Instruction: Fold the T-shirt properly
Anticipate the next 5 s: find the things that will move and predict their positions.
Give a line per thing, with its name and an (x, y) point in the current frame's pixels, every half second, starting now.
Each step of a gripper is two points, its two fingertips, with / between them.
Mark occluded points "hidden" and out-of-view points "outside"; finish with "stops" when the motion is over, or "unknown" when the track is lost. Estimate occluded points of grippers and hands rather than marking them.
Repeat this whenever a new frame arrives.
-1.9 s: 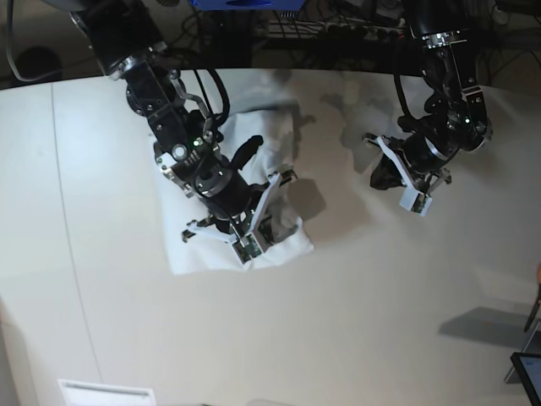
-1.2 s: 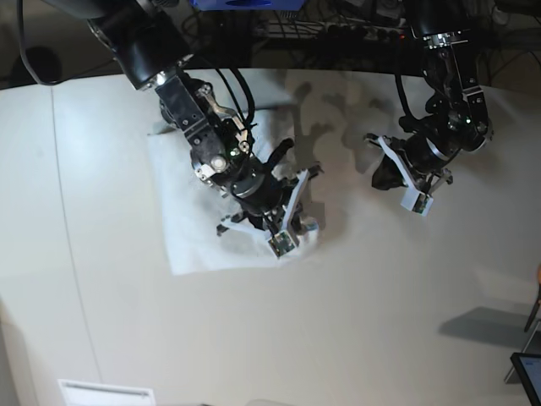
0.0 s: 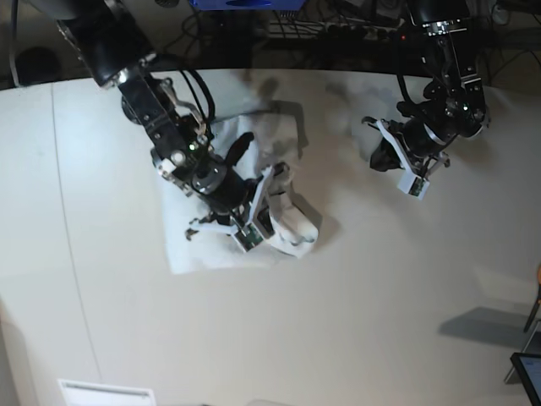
white T-shirt: (229, 195) (229, 195) (229, 195) (229, 195) (229, 195) (229, 196) (228, 197) (228, 197) (239, 198) (249, 199) (252, 199)
robot's left gripper: (371, 159)/(370, 159) (378, 156)/(378, 155) (380, 156)/(380, 156) (382, 156)/(382, 156) (374, 163)/(374, 163) (246, 179)/(245, 179) (248, 168)/(248, 167) (252, 170)/(252, 169) (267, 172)/(267, 172) (296, 209)/(296, 209) (277, 224)/(276, 224)
robot's right gripper: (275, 234)/(273, 235) (261, 169)/(259, 170) (297, 129)/(295, 130) (295, 151)/(294, 152) (175, 186)/(173, 187) (172, 178)/(170, 179) (171, 170)/(169, 170) (167, 153)/(165, 153) (164, 183)/(162, 183) (191, 233)/(189, 234) (209, 248)/(207, 249)

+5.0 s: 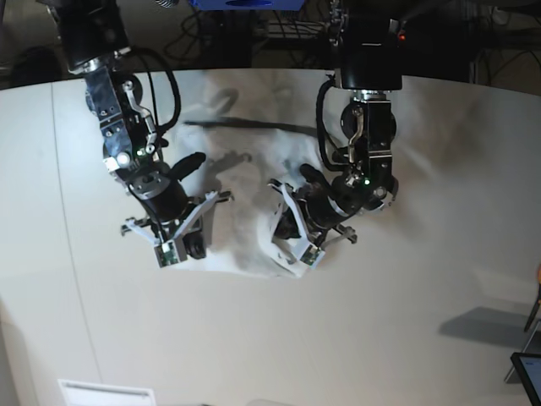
white T-shirt: (252, 199) (252, 200) (250, 200) (243, 201) (238, 203) (222, 212) (197, 223) (182, 230) stops
robot's left gripper: (277, 224)/(276, 224) (292, 221)/(292, 221) (296, 221)/(296, 220) (313, 188)/(312, 188) (306, 159)/(306, 159) (309, 198)/(309, 198) (254, 255)/(254, 255) (253, 303)/(253, 303) (275, 214)/(275, 213) (204, 200)/(204, 200) (197, 192)/(197, 192)
robot's right gripper: (209, 248)/(207, 249) (202, 259)/(201, 260) (191, 253)/(190, 253) (160, 239)/(158, 240) (142, 186)/(141, 186) (158, 169)/(157, 169) (155, 169)/(154, 169) (163, 156)/(162, 157) (158, 156)/(157, 156) (140, 183)/(139, 183) (137, 235)/(135, 235)

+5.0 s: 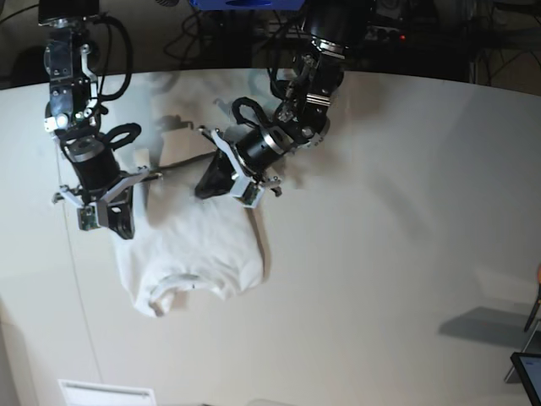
white T-shirt: (182, 230) (180, 243) (178, 249) stops
robot's left gripper: (197, 192)/(197, 192) (208, 202)/(208, 202) (210, 205)/(210, 205) (217, 208)/(217, 208) (203, 263)/(203, 263) (200, 238)/(199, 238) (206, 237)/(205, 237) (207, 236)/(207, 236) (207, 236)/(207, 236) (207, 236)/(207, 236) (246, 242)/(246, 241)
robot's right gripper: (137, 235)/(135, 235) (153, 228)/(152, 228) (130, 223)/(129, 223) (112, 249)/(111, 249) (137, 274)/(136, 274) (149, 264)/(148, 264) (127, 254)/(126, 254) (114, 281)/(112, 281) (140, 295)/(138, 295) (113, 302)/(112, 302) (89, 272)/(88, 272)

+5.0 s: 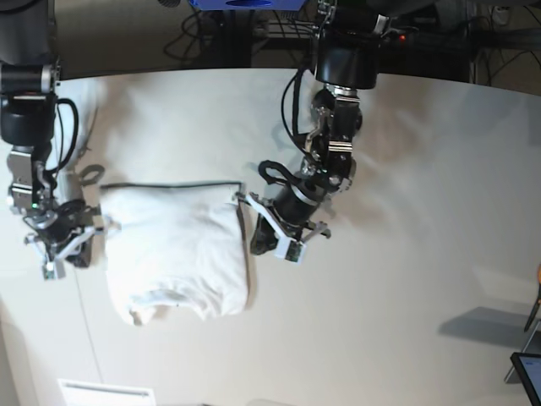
white T-shirt: (176, 249) (176, 249) (180, 247) (188, 241) (199, 237) (201, 237) (202, 237) (208, 233) (223, 219) (227, 216) (227, 216)
robot's left gripper: (246, 242)/(246, 241) (259, 260)/(259, 260) (246, 228)/(246, 227) (259, 200)/(258, 200) (285, 209)/(284, 209) (287, 243)/(286, 243) (280, 225)/(280, 225) (277, 207)/(276, 207) (290, 176)/(290, 176) (310, 165)/(309, 165) (328, 208)/(327, 207)
robot's right gripper: (89, 272)/(88, 272) (103, 259)/(102, 259) (119, 243)/(118, 243) (127, 221)/(126, 221) (138, 212)/(137, 212) (141, 220)/(140, 220) (121, 252)/(120, 252) (150, 230)/(149, 231) (169, 210)/(168, 210) (171, 195)/(171, 196) (158, 202)/(157, 202)

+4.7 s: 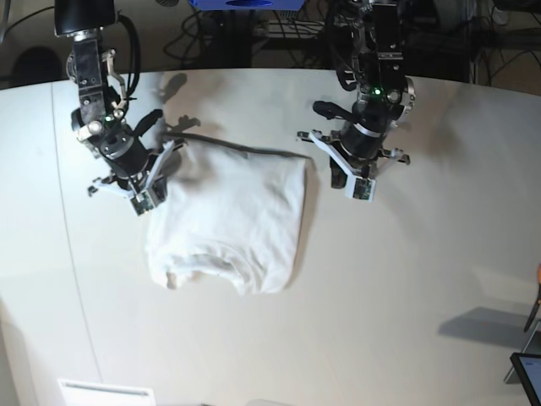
robot's left gripper: (327, 176)/(326, 176) (323, 196)/(323, 196) (300, 175)/(300, 175) (293, 172)/(292, 172) (287, 170)/(287, 170) (313, 187)/(312, 187) (332, 191)/(332, 191) (323, 135)/(323, 135) (322, 74)/(322, 74) (314, 26)/(313, 26) (307, 9)/(307, 9)
robot's right gripper: (166, 197)/(165, 198) (158, 202)/(157, 203) (157, 211)/(156, 211) (160, 224)/(160, 225) (163, 231)/(162, 231) (157, 242)/(156, 243) (133, 201)/(133, 201) (124, 156)/(124, 156) (135, 73)/(134, 73) (141, 26)/(140, 26) (179, 23)/(178, 23)

